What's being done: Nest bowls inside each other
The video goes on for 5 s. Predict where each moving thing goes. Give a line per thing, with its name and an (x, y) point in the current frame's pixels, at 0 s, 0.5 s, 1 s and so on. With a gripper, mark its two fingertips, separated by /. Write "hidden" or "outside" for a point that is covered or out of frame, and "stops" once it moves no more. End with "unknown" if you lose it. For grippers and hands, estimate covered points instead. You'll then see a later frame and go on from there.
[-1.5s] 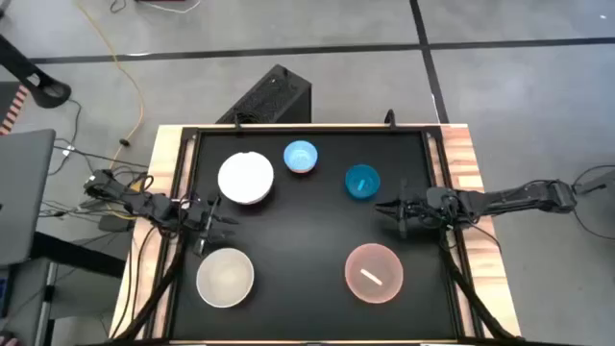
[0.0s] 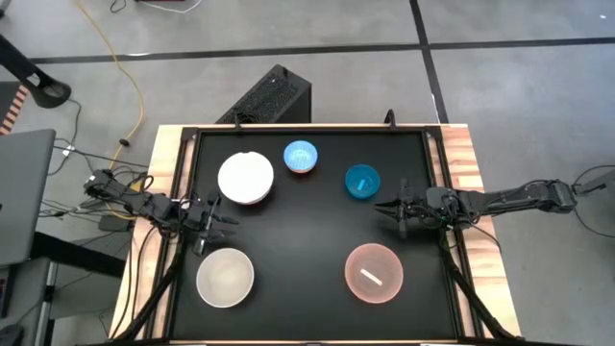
translucent pink bowl: (374, 273) (374, 273) (374, 273) (374, 273) (374, 273) (374, 273) (365, 270) (351, 266) (336, 261) (304, 228) (272, 196)
right gripper: (374, 205)/(374, 209) (375, 201)/(375, 205) (375, 198)/(375, 201) (365, 212)/(366, 216) (364, 237)/(368, 237) (375, 261)/(381, 255) (372, 266)/(379, 259) (362, 259)/(367, 255) (352, 253)/(356, 250) (320, 222)/(324, 219) (289, 192)/(292, 189)

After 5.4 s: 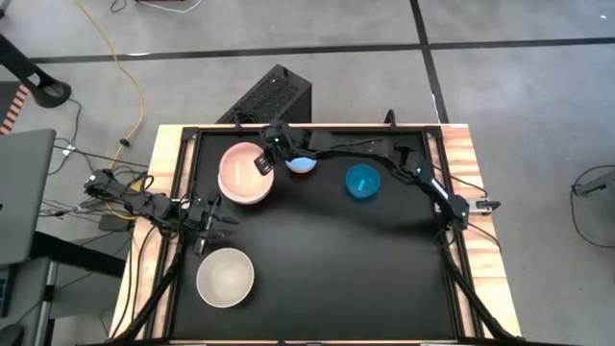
right gripper: (263, 167)/(266, 164) (262, 167)/(265, 164) (260, 167)/(264, 164) (256, 167)/(263, 161) (253, 174)/(264, 164) (252, 175)/(264, 164) (255, 180)/(267, 170) (259, 189)/(272, 180) (257, 188)/(268, 180) (245, 177)/(258, 166) (255, 174)/(263, 165)

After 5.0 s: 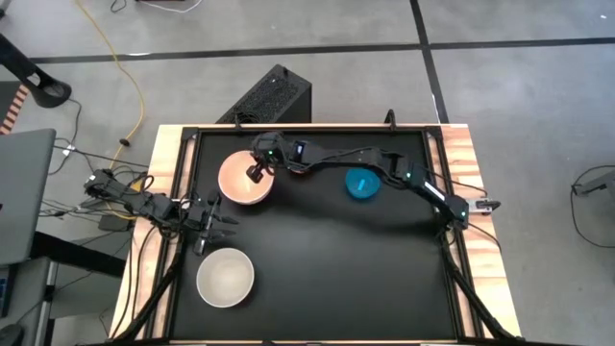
beige bowl: (225, 278) (225, 278) (225, 278) (225, 278) (225, 278) (225, 278) (226, 278) (231, 267) (236, 232) (241, 192) (243, 162)
right gripper: (255, 174)/(263, 165) (255, 170)/(262, 161) (258, 167)/(267, 158) (265, 198)/(273, 210) (254, 261)/(266, 273) (246, 288)/(258, 297) (243, 284)/(251, 289) (248, 283)/(252, 286) (251, 251)/(253, 254) (252, 212)/(254, 216) (251, 183)/(253, 186)

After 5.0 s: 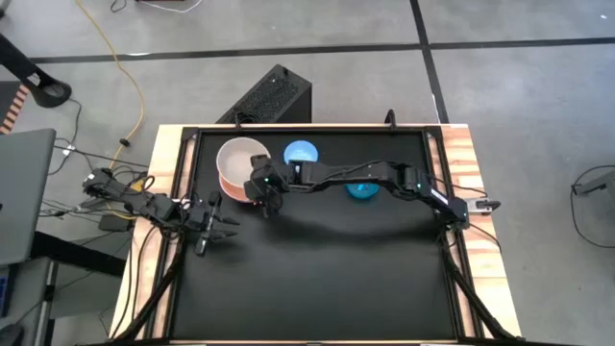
light blue patterned bowl: (301, 157) (301, 157) (301, 157) (301, 157) (301, 157) (301, 157) (301, 157) (303, 156) (291, 156) (269, 159) (251, 163)
right gripper: (251, 183)/(253, 186) (252, 189)/(254, 193) (252, 189)/(255, 195) (254, 184)/(258, 195) (273, 177)/(277, 191) (290, 165)/(295, 178) (298, 162)/(303, 174) (301, 166)/(304, 173) (290, 169)/(292, 173) (269, 172)/(271, 177) (252, 176)/(254, 181)

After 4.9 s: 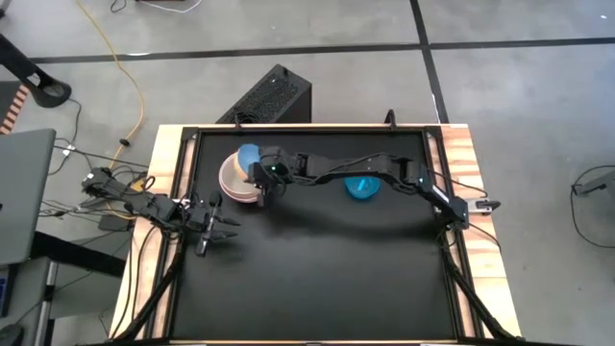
light blue patterned bowl: (251, 161) (250, 168) (250, 174) stops
small teal bowl: (362, 182) (362, 182) (362, 182) (362, 182) (363, 181) (365, 180) (366, 177) (375, 169) (384, 157) (387, 153) (387, 152)
right gripper: (252, 175)/(254, 180) (252, 180)/(254, 185) (250, 181)/(253, 190) (275, 173)/(279, 187) (312, 171)/(315, 186) (356, 188)/(353, 200) (358, 186)/(355, 197) (363, 176)/(358, 187) (369, 169)/(364, 177) (372, 161)/(367, 168) (374, 152)/(370, 157)

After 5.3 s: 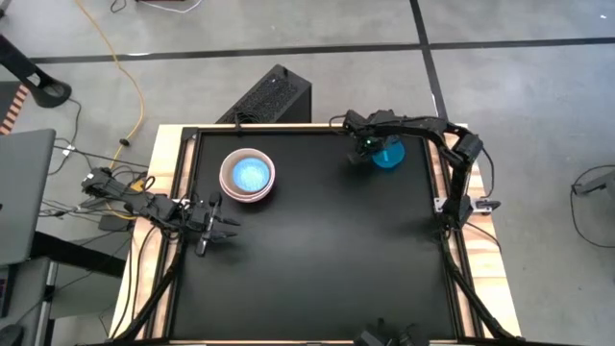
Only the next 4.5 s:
small teal bowl: (387, 152) (346, 147) (269, 153) (251, 162) (251, 167) (251, 170) stops
right gripper: (376, 147)/(372, 151) (340, 155)/(338, 159) (271, 167)/(272, 172) (255, 177)/(257, 180) (257, 180)/(259, 184) (257, 180)/(260, 189) (260, 178)/(263, 191) (265, 175)/(268, 190) (302, 180)/(303, 197) (351, 191)/(352, 204)

